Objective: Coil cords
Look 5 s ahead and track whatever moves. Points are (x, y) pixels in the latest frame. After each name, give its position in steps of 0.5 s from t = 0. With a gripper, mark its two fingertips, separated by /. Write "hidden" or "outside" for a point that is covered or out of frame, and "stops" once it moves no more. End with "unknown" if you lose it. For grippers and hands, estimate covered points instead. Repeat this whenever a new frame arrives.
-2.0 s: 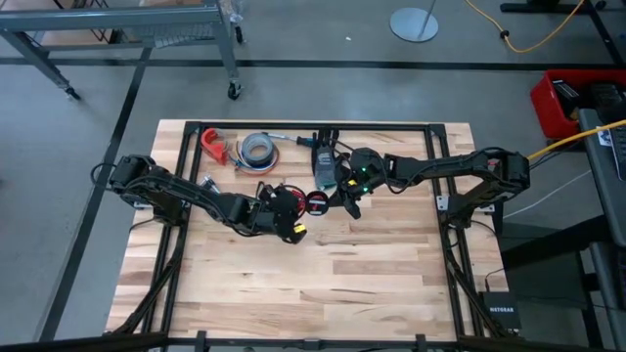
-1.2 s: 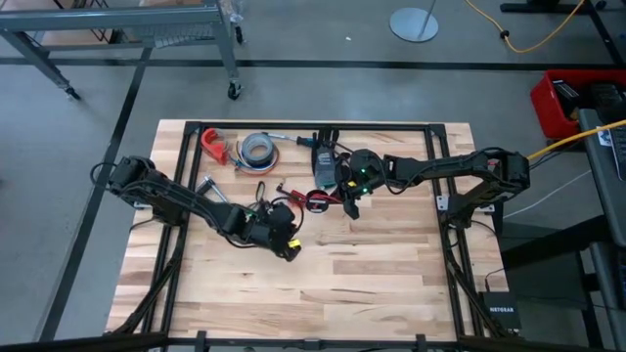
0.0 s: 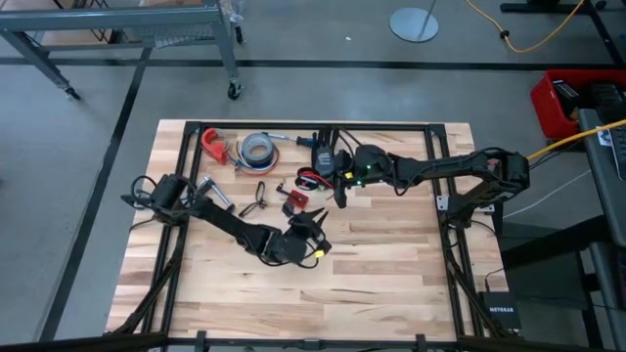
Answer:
spool of red wire: (307, 179) (306, 183) (306, 184) (305, 185) (312, 203) (321, 213) (329, 220) (333, 222) (329, 216) (318, 204) (305, 192)
robot's left gripper: (325, 209)/(327, 211) (327, 203)/(329, 206) (328, 200)/(330, 202) (328, 207)/(328, 207) (318, 218)/(318, 218) (314, 226)/(314, 226) (308, 226)/(308, 226) (307, 221)/(307, 221) (308, 229)/(310, 231) (313, 242)/(318, 248) (316, 231)/(322, 237)
robot's right gripper: (315, 181)/(315, 181) (313, 185)/(313, 185) (312, 185)/(312, 185) (313, 187)/(313, 187) (319, 204)/(319, 204) (330, 215)/(330, 215) (341, 221)/(341, 221) (344, 223)/(344, 223) (342, 220)/(342, 220) (327, 206)/(327, 206) (312, 193)/(312, 193)

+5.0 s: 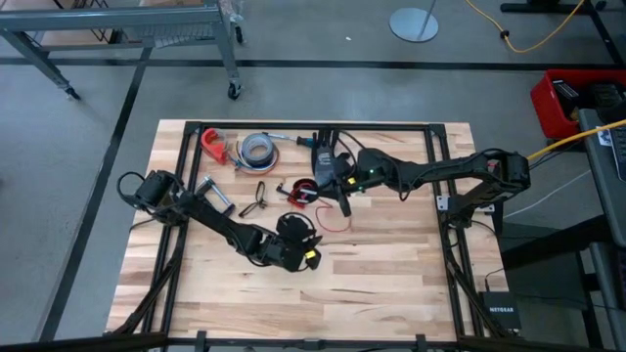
spool of red wire: (305, 192) (311, 206) (326, 204) (343, 207) (353, 215) (349, 234) (346, 241) (359, 220) (378, 201) (382, 199) (381, 194)
robot's left gripper: (316, 231)/(322, 237) (314, 233)/(319, 239) (298, 231)/(302, 238) (293, 229)/(298, 235) (293, 229)/(298, 235) (294, 229)/(298, 235) (293, 228)/(298, 235) (293, 229)/(298, 235) (307, 227)/(311, 233) (313, 225)/(318, 232) (338, 219)/(343, 225)
robot's right gripper: (312, 193)/(312, 193) (316, 208)/(316, 208) (332, 205)/(331, 205) (350, 206)/(350, 206) (362, 217)/(362, 217) (356, 229)/(356, 229) (353, 243)/(353, 243) (370, 221)/(370, 221) (382, 206)/(382, 206) (389, 201)/(389, 201) (384, 194)/(384, 193)

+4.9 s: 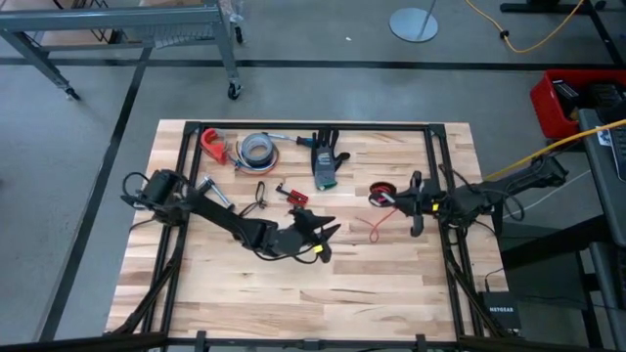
spool of red wire: (382, 195) (376, 191) (367, 188) (367, 193) (365, 199) (362, 210) (361, 219) (362, 215) (363, 216) (364, 216) (365, 208)
robot's left gripper: (335, 218)/(339, 225) (349, 221)/(353, 227) (352, 224)/(354, 232) (350, 224)/(353, 231) (350, 227)/(350, 227) (344, 227)/(344, 227) (330, 222)/(330, 222) (328, 224)/(328, 224) (326, 224)/(326, 224) (328, 218)/(328, 218) (340, 211)/(340, 211)
robot's right gripper: (383, 198)/(383, 198) (376, 195)/(376, 194) (366, 192)/(366, 192) (364, 196)/(364, 196) (364, 198)/(364, 198) (361, 212)/(361, 211) (367, 222)/(367, 222) (367, 214)/(367, 214) (368, 217)/(368, 217) (372, 219)/(372, 219) (372, 211)/(372, 211)

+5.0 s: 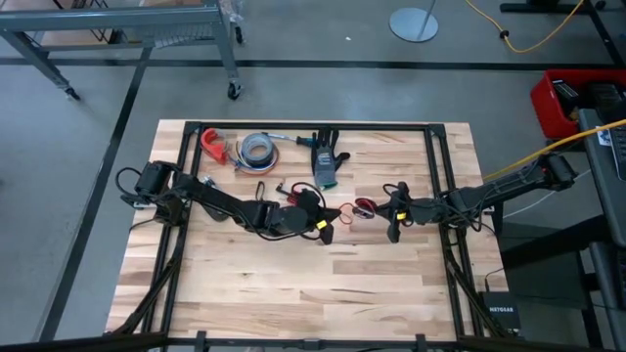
spool of red wire: (365, 208) (361, 207) (352, 207) (348, 201) stops
robot's left gripper: (340, 211)/(340, 211) (347, 206)/(347, 206) (358, 212)/(358, 212) (361, 221)/(361, 221) (352, 220)/(352, 220) (356, 214)/(356, 214) (356, 212)/(356, 212) (356, 219)/(356, 219) (356, 218)/(357, 219) (355, 222)/(359, 227) (343, 240)/(346, 243)
robot's right gripper: (372, 211)/(372, 211) (369, 209)/(369, 209) (358, 212)/(358, 212) (353, 202)/(353, 202) (353, 197)/(353, 197) (353, 200)/(353, 200) (352, 204)/(352, 204) stops

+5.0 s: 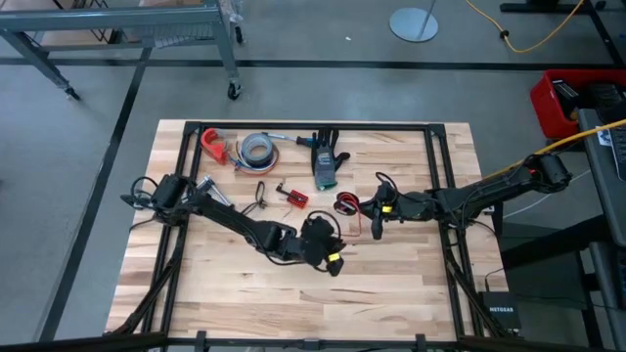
spool of red wire: (346, 203) (349, 226) (355, 246) (357, 249) (356, 248) (357, 247) (351, 242) (325, 224) (313, 215) (319, 215) (326, 216)
robot's left gripper: (343, 240)/(346, 243) (322, 245)/(324, 247) (330, 241)/(335, 248) (341, 243)/(345, 253) (345, 239)/(348, 246) (346, 243)/(346, 244) (342, 243)/(342, 243) (318, 226)/(318, 226) (306, 217)/(306, 217) (313, 217)/(313, 217) (319, 218)/(319, 218)
robot's right gripper: (353, 207)/(353, 207) (354, 227)/(354, 227) (361, 247)/(361, 247) (361, 248)/(361, 248) (360, 248)/(360, 248) (360, 247)/(360, 247) (359, 243)/(357, 240) (354, 232)/(353, 223) (353, 229)/(353, 220) (352, 219)/(353, 210) (352, 220)/(353, 210)

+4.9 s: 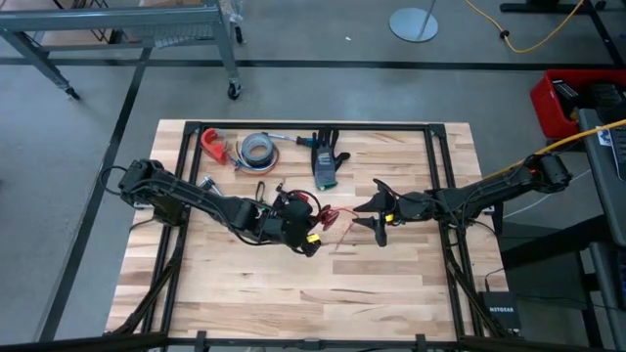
spool of red wire: (326, 216) (328, 217) (329, 217) (329, 217) (333, 217) (334, 217) (338, 216) (340, 212) stops
robot's left gripper: (318, 218)/(318, 218) (320, 218)/(320, 218) (321, 218)/(321, 218) (321, 218)/(321, 218) (324, 218)/(324, 218) (325, 218)/(325, 218) (328, 218)/(328, 218) (329, 210)/(329, 210) (337, 213)/(337, 213) (340, 210)/(340, 210) (334, 213)/(334, 213)
robot's right gripper: (352, 220)/(353, 210) (355, 220)/(357, 213) (355, 218)/(356, 215) (355, 222)/(356, 212) (354, 220)/(356, 214) (355, 217)/(355, 216) (354, 217)/(354, 217) (344, 225)/(344, 225) (339, 226)/(339, 226) stops

